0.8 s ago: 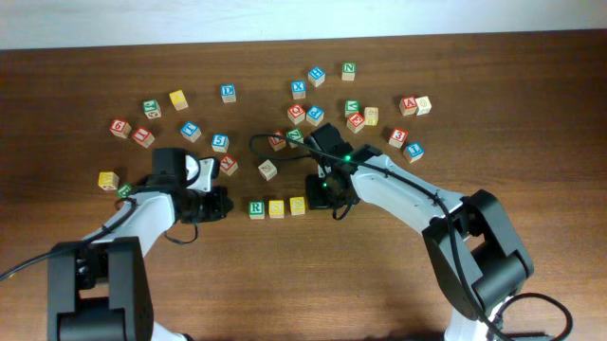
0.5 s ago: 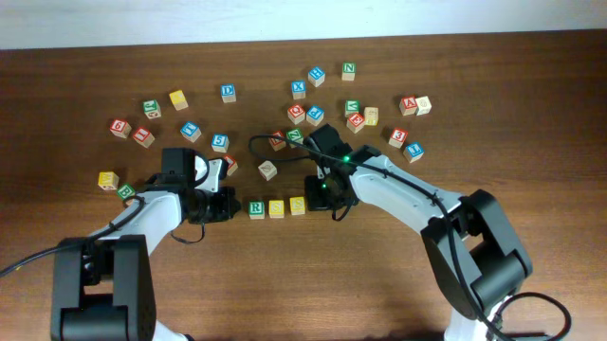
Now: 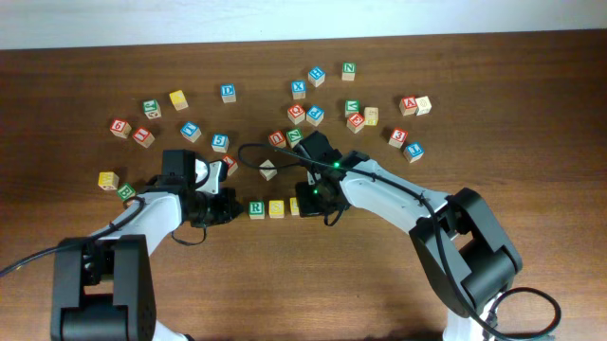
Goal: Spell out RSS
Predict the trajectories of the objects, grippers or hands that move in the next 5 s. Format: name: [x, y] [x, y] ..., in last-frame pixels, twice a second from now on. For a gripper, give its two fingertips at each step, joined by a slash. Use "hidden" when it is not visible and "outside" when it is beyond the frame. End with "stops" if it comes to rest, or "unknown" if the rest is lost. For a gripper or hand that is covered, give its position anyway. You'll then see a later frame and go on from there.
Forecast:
robot's left gripper: [239, 210]/[239, 210] [253, 210]/[253, 210] [253, 210]/[253, 210] [252, 210]/[252, 210] [252, 211]/[252, 211] [252, 212]/[252, 212] [252, 212]/[252, 212] [203, 225]/[203, 225] [177, 284]/[227, 284] [157, 250]/[213, 254] [179, 220]/[229, 228]
robot's right gripper: [303, 209]/[303, 209] [300, 211]/[300, 211] [296, 215]/[297, 215] [299, 179]/[300, 179] [286, 185]/[286, 185] [282, 198]/[282, 198] [298, 160]/[298, 160] [357, 203]/[357, 203] [345, 267]/[391, 253] [339, 277]/[384, 263] [338, 279]/[382, 265]

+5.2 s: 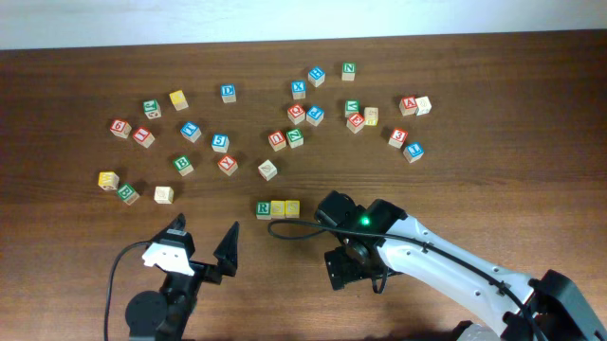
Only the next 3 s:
robot's right gripper: [338, 279]/[382, 265] [338, 279]/[382, 265] [336, 275]/[380, 261] [385, 201]/[430, 193] [383, 235]/[426, 210] [383, 222]/[429, 200] [383, 222]/[429, 200]

